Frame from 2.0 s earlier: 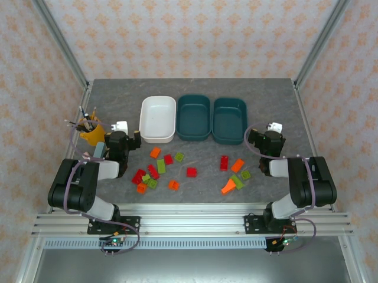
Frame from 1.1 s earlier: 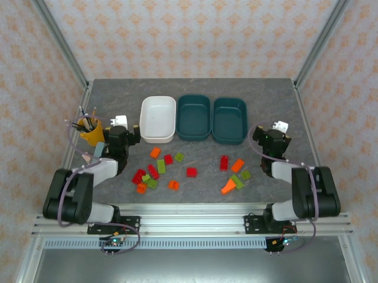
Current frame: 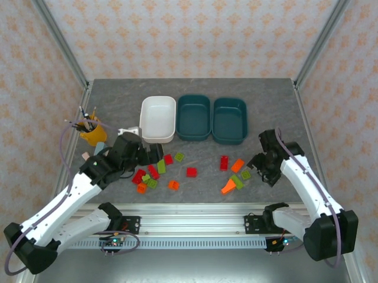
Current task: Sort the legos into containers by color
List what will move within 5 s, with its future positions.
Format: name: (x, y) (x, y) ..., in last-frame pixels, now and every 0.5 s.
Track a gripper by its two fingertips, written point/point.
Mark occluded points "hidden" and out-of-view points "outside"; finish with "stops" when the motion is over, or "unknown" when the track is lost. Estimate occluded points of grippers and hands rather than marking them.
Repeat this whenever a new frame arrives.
green square lego: (246, 175) (246, 175) (246, 175) (245, 174) (245, 138) hidden hidden hidden hidden hidden (230, 123)
robot's left gripper: (137, 152)/(159, 148) (154, 158)/(173, 158) (158, 158)/(177, 158) (161, 158)/(180, 159) (167, 141)/(187, 141) (175, 110)/(194, 105) (172, 115)/(191, 109) (134, 154)/(154, 145) (139, 169)/(151, 162) (146, 167)/(156, 162) (149, 169)/(156, 165)
robot's right gripper: (253, 169)/(266, 180) (243, 170)/(251, 184) (244, 169)/(249, 179) (243, 171)/(247, 179) (245, 136)/(249, 141) (230, 116)/(234, 119) (226, 119)/(235, 124) (202, 117)/(215, 119) (192, 158)/(203, 156) (189, 156)/(200, 153) (189, 155)/(200, 153)

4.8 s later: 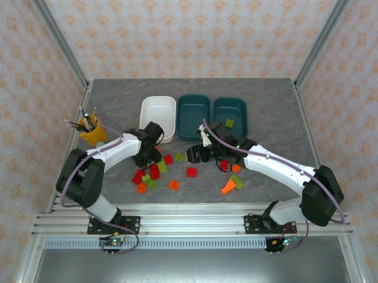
red rectangular lego: (154, 172) (155, 173) (156, 174) (157, 175) (157, 175) (158, 175) (156, 158) (158, 131) (159, 123) stops
robot's left gripper: (147, 168)/(155, 163) (150, 170)/(157, 166) (148, 170)/(161, 165) (151, 173)/(164, 171) (153, 173)/(163, 172) (154, 174)/(161, 173) (152, 165)/(159, 164) (152, 120)/(158, 118) (154, 121)/(163, 120) (146, 110)/(161, 107) (151, 154)/(167, 155)
robot's right gripper: (189, 156)/(200, 153) (189, 155)/(200, 153) (190, 155)/(201, 153) (194, 160)/(206, 159) (196, 160)/(207, 159) (196, 160)/(207, 159) (196, 158)/(207, 157) (193, 122)/(205, 125) (197, 121)/(208, 125) (209, 131)/(222, 134) (224, 151)/(237, 154)

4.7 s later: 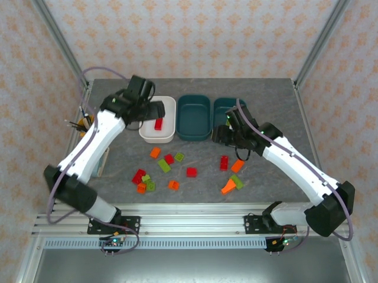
orange rectangular lego: (237, 165) (237, 165) (237, 165) (237, 165) (234, 162) (221, 144) (193, 124) stops
robot's left gripper: (143, 113)/(160, 111) (147, 164)/(163, 165) (151, 163)/(166, 163) (154, 158)/(169, 158) (155, 157)/(170, 157) (152, 139)/(168, 135) (148, 123)/(163, 115) (143, 129)/(159, 122) (131, 154)/(147, 148) (132, 171)/(148, 169) (134, 171)/(148, 171)
robot's right gripper: (216, 136)/(229, 138) (227, 166)/(241, 170) (234, 161)/(245, 168) (233, 160)/(242, 166) (235, 162)/(240, 165) (218, 133)/(223, 135) (191, 121)/(196, 122) (188, 116)/(198, 118) (186, 116)/(197, 116) (186, 152)/(197, 150) (184, 151)/(194, 150)

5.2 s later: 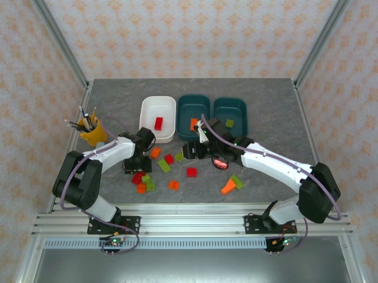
red rectangular lego: (138, 177) (135, 179) (135, 179) (133, 179) (140, 157) (146, 136) (149, 129) stops
robot's left gripper: (133, 172)/(146, 172) (130, 173)/(141, 172) (127, 177)/(140, 175) (129, 179)/(139, 178) (129, 176)/(136, 175) (140, 129)/(147, 128) (146, 132)/(152, 132) (144, 130)/(156, 130) (163, 130)/(179, 130) (169, 153)/(184, 153) (170, 153)/(185, 152)
robot's right gripper: (184, 152)/(194, 150) (184, 152)/(194, 151) (182, 153)/(192, 152) (182, 152)/(191, 151) (181, 151)/(190, 150) (186, 123)/(196, 123) (186, 118)/(196, 120) (193, 122)/(203, 125) (237, 164)/(249, 170) (229, 177)/(243, 180) (232, 175)/(243, 178)

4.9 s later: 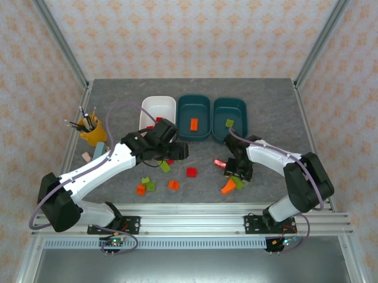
green rectangular lego: (237, 182) (238, 183) (239, 183) (240, 182) (245, 177) (245, 177) (245, 171) (238, 139) (224, 131) (221, 131) hidden
robot's left gripper: (170, 153)/(185, 152) (170, 152)/(185, 152) (171, 153)/(187, 152) (174, 153)/(189, 152) (175, 153)/(190, 152) (182, 159)/(196, 160) (182, 159)/(197, 159) (179, 131)/(196, 128) (169, 123)/(186, 118) (162, 128)/(179, 122) (138, 154)/(155, 148)
robot's right gripper: (230, 176)/(242, 179) (241, 172)/(250, 176) (239, 176)/(247, 180) (241, 179)/(249, 182) (245, 169)/(254, 174) (239, 175)/(251, 180) (242, 176)/(248, 178) (234, 127)/(240, 129) (221, 131)/(227, 132) (218, 126)/(228, 128) (204, 134)/(215, 133)

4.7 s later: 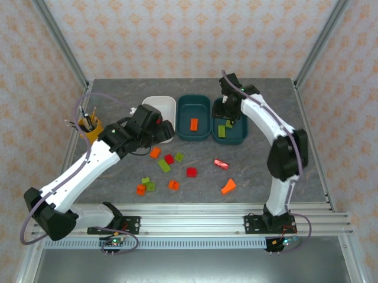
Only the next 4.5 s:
small orange lego: (155, 152) hidden hidden (155, 153) (153, 149) (177, 126) (184, 124) (185, 128) stops
robot's left gripper: (152, 136)/(169, 129) (139, 158)/(156, 153) (144, 154)/(159, 154) (151, 152)/(161, 153) (151, 149)/(157, 149) (173, 121)/(179, 121) (184, 123)/(189, 124) (181, 127)/(189, 128) (180, 119)/(193, 119) (157, 112)/(175, 107)
robot's right gripper: (216, 116)/(226, 118) (203, 154)/(216, 153) (198, 156)/(210, 155) (199, 154)/(211, 153) (199, 147)/(211, 146) (216, 123)/(227, 126) (216, 113)/(227, 120) (213, 110)/(223, 118) (219, 113)/(230, 119) (209, 133)/(222, 133)

